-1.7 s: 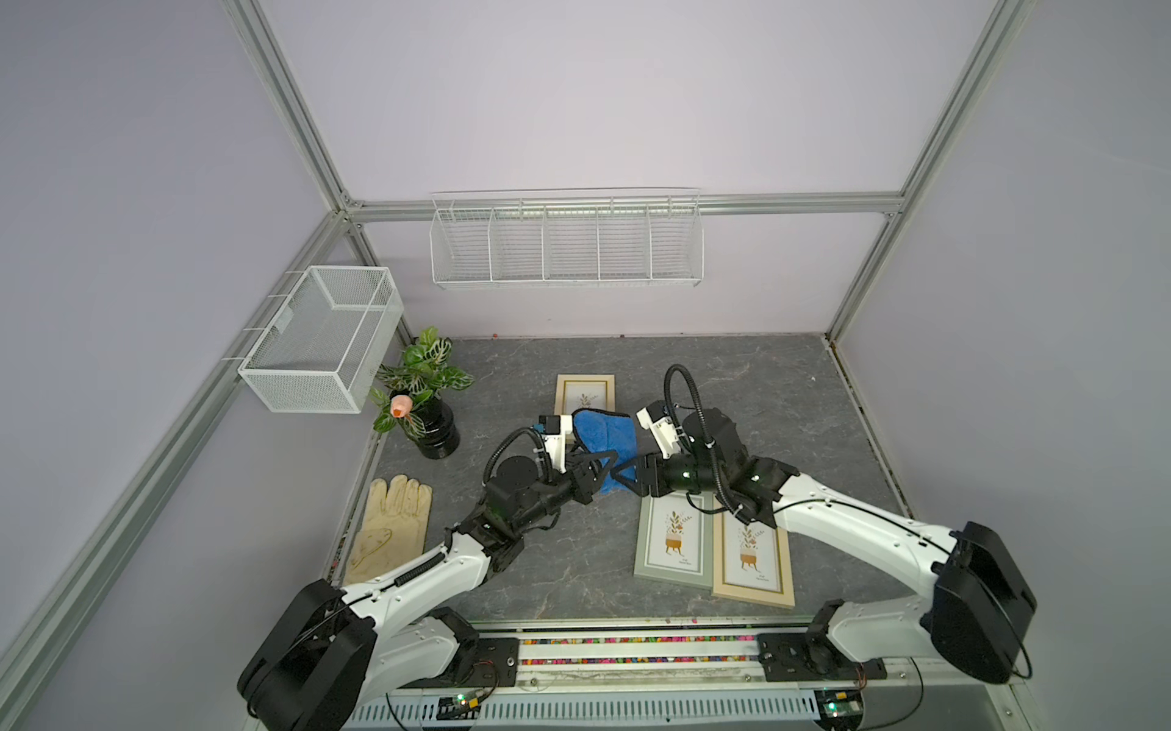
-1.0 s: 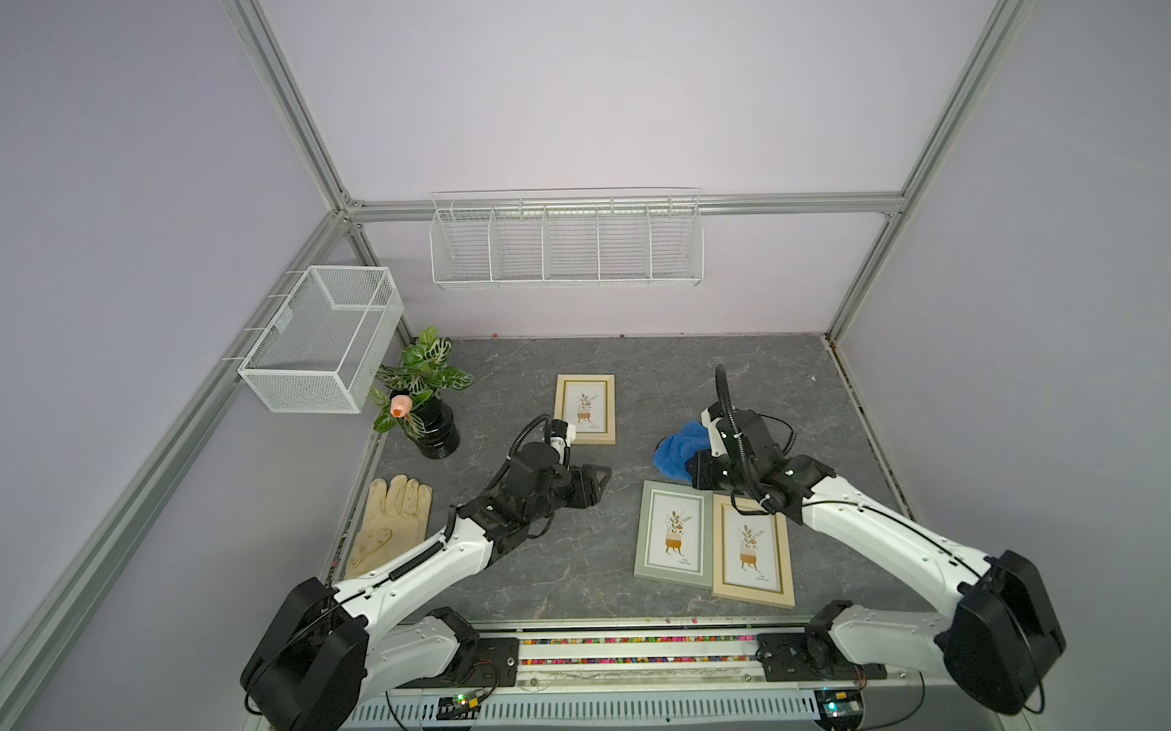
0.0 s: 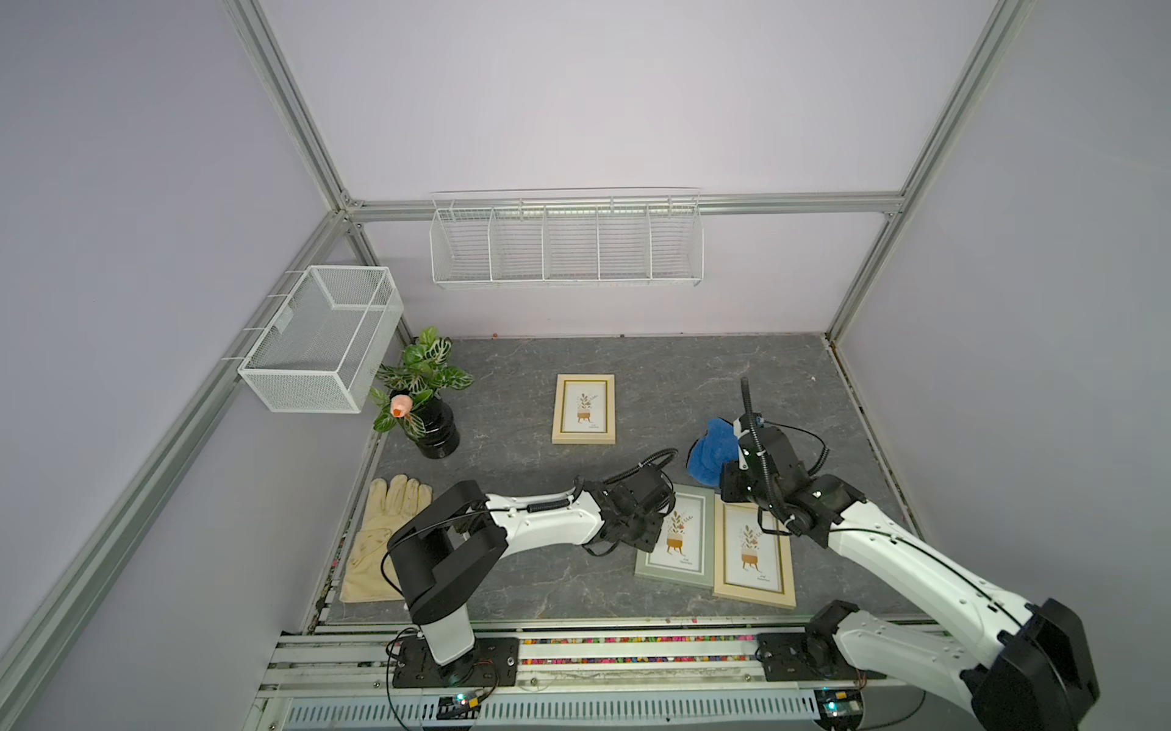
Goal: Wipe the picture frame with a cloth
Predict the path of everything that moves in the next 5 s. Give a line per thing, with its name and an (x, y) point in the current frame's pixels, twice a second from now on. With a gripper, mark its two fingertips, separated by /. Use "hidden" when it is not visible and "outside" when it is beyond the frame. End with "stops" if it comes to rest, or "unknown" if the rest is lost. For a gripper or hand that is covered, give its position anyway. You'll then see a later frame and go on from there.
blue cloth: (715, 453) (704, 463) (692, 473) (667, 500) (654, 476) (647, 460) (648, 450) (654, 447) (643, 450) stops
green picture frame: (677, 534) (656, 518) (635, 502) (634, 499) (641, 493) stops
robot's left gripper: (639, 527)/(655, 534) (611, 508)/(622, 510) (597, 499)/(612, 500) (595, 517)/(610, 516) (608, 509)/(619, 509) stops
robot's right gripper: (723, 469)/(728, 470) (719, 473)/(723, 473) (703, 486)/(708, 486) (680, 514)/(684, 513) (661, 493)/(665, 492) (691, 451)/(695, 451) (665, 468)/(669, 467) (703, 449)/(708, 449) (660, 471)/(664, 470) (641, 461)/(645, 460) (656, 458)/(660, 458)

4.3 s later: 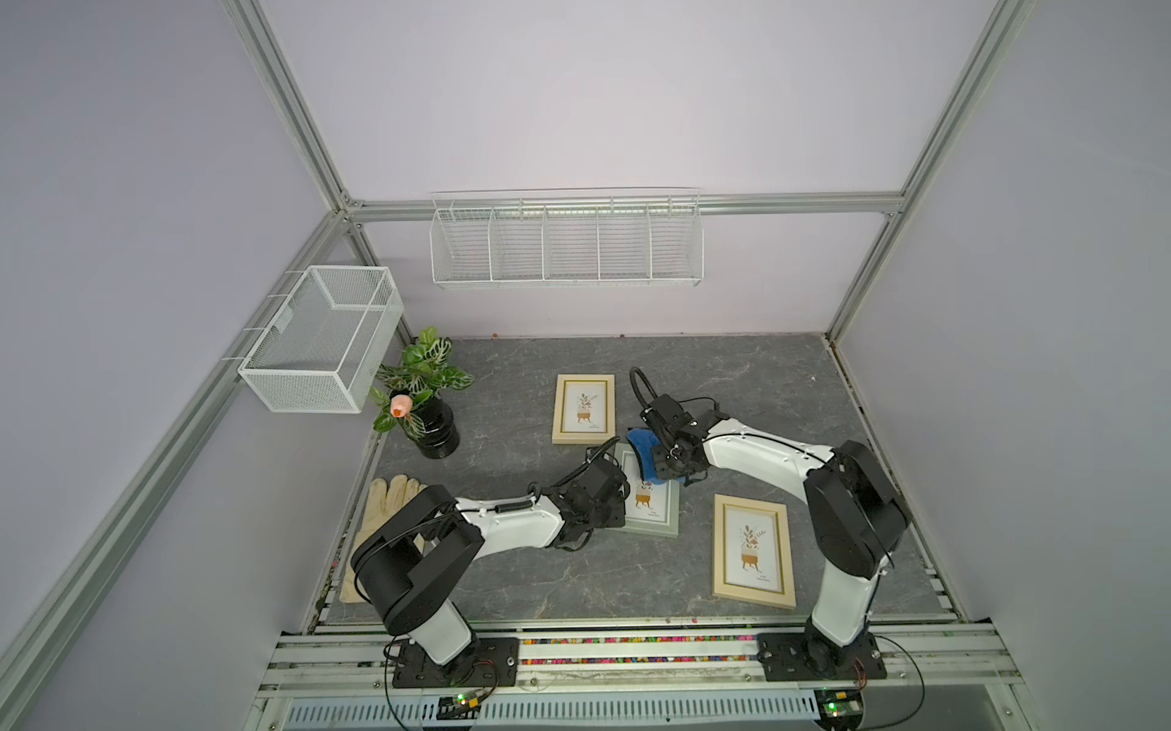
blue cloth: (650, 455) (644, 452) (638, 449) (645, 459) (653, 477) (659, 461) (662, 480) (661, 466) (662, 476) stops
robot's right gripper: (669, 464)/(673, 463) (657, 462)/(661, 461) (634, 458)/(638, 457) (653, 464)/(657, 463) (671, 485)/(675, 484) (671, 464)/(675, 464) (678, 500)/(682, 499) (675, 494)/(679, 493) (662, 500)/(665, 499) stops

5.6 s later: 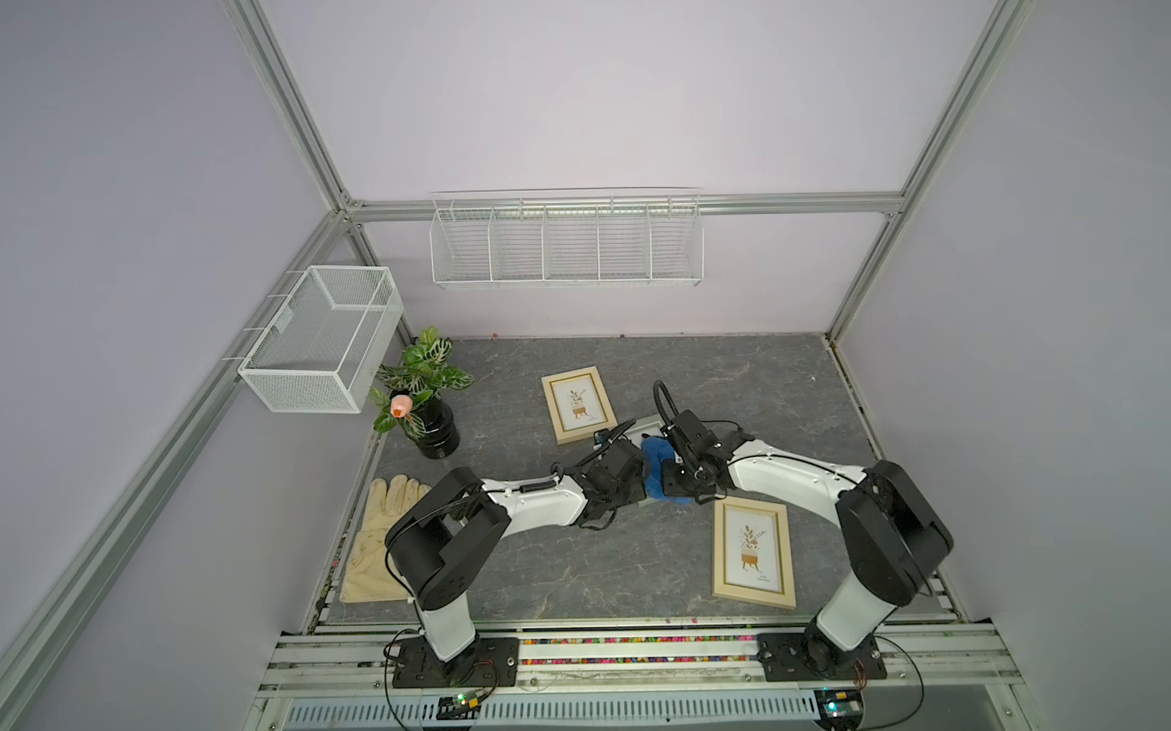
robot's right gripper: (668, 484)/(671, 484) (663, 484)/(667, 484) (656, 494)/(660, 494) (667, 489)/(671, 490) (657, 469)/(661, 469) (658, 470)/(662, 470) (656, 471)/(660, 471) (654, 475)/(658, 474) (656, 489)/(660, 489) (652, 484)/(656, 484) (666, 459)/(670, 459)

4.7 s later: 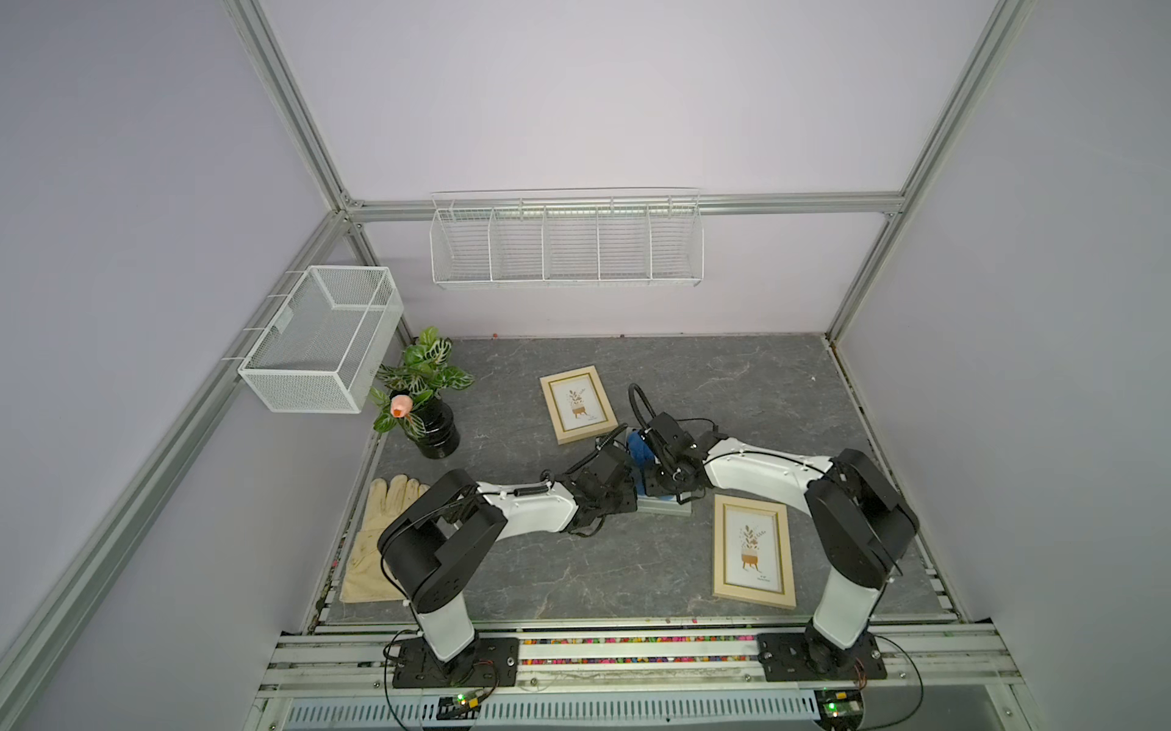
blue cloth: (646, 462) (664, 440) (658, 438) (672, 437) (679, 450) (667, 474) (676, 470) (677, 466) (664, 458) (651, 450) (651, 444)
robot's right gripper: (652, 482)/(655, 482) (677, 453)/(681, 453) (653, 452)/(657, 451) (691, 435)/(694, 435) (694, 471)/(698, 471) (675, 486)/(679, 486) (700, 477)/(704, 477) (680, 489)/(684, 489) (666, 468)/(670, 468) (648, 445)/(652, 445) (661, 442)/(664, 442)

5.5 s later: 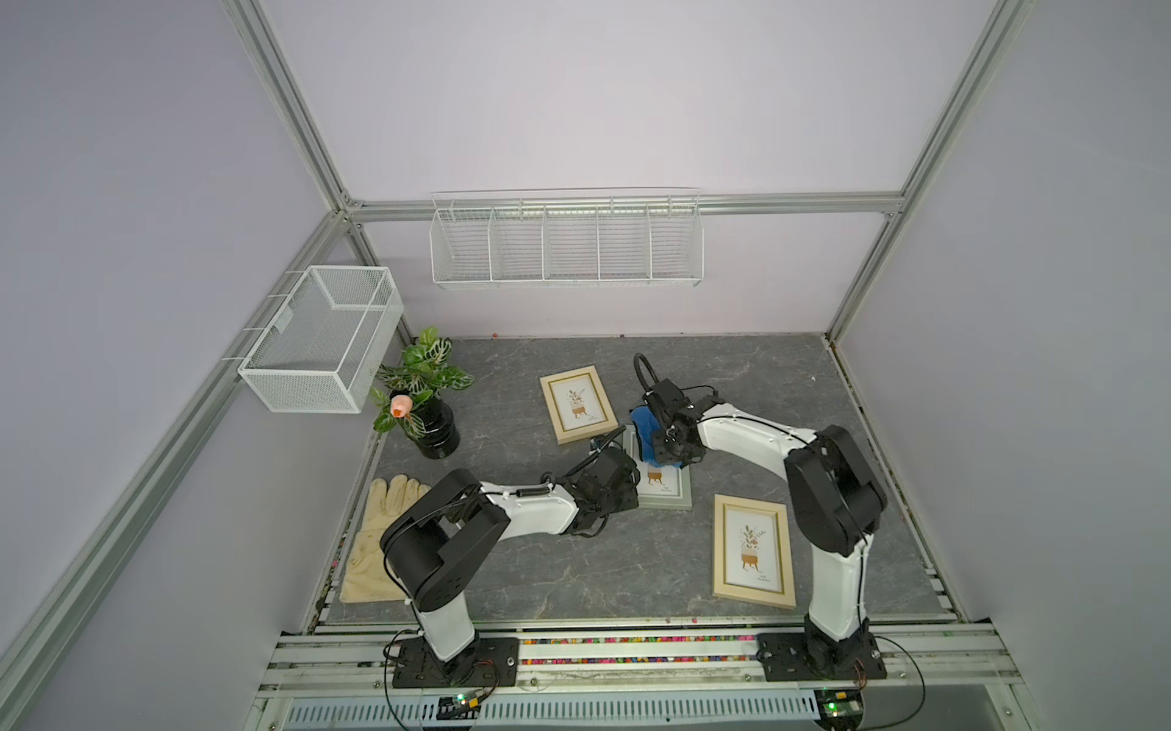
robot's right gripper: (667, 451)/(671, 450) (672, 478)/(676, 478) (660, 485)/(663, 485) (655, 463)/(659, 463) (649, 463)/(652, 463) (650, 472)/(653, 472) (659, 470)/(663, 470) (665, 456)/(669, 456) (649, 468)/(653, 468) (644, 474)/(648, 474) (642, 449)/(645, 449)

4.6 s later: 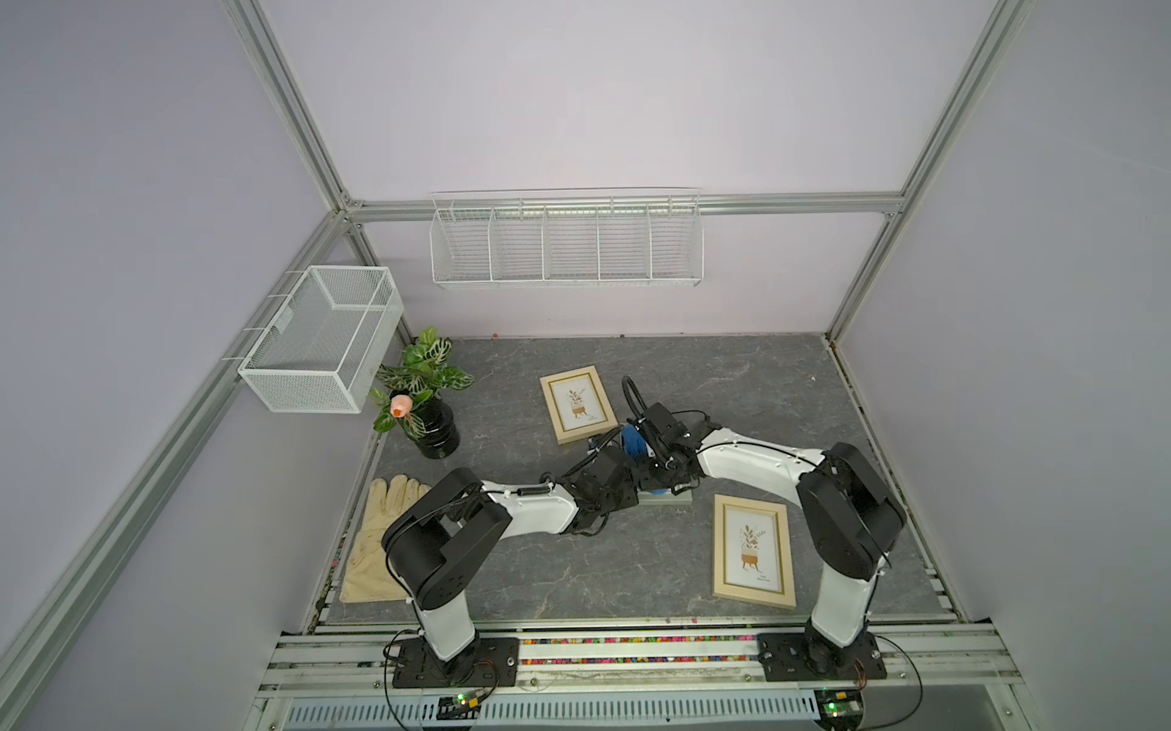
blue cloth: (642, 455) (639, 440) (642, 436) (656, 456) (663, 462) (677, 460) (692, 457) (685, 457) (664, 456) (646, 454) (639, 456)
robot's left gripper: (622, 490)/(631, 488) (622, 490)/(631, 488) (623, 489)/(632, 486) (623, 488)/(632, 486) (623, 489)/(632, 486) (622, 489)/(631, 487) (619, 492)/(628, 490) (614, 472)/(638, 466) (612, 472)/(639, 468) (631, 464)/(652, 464) (637, 464)/(640, 464)
robot's right gripper: (645, 477)/(648, 477) (644, 458)/(647, 458) (648, 449)/(651, 449) (672, 474)/(676, 474) (674, 482)/(678, 482) (667, 489)/(670, 489) (703, 471)/(706, 471) (693, 475)/(696, 474) (667, 475)/(670, 474) (639, 482)/(642, 480) (631, 488)/(638, 483)

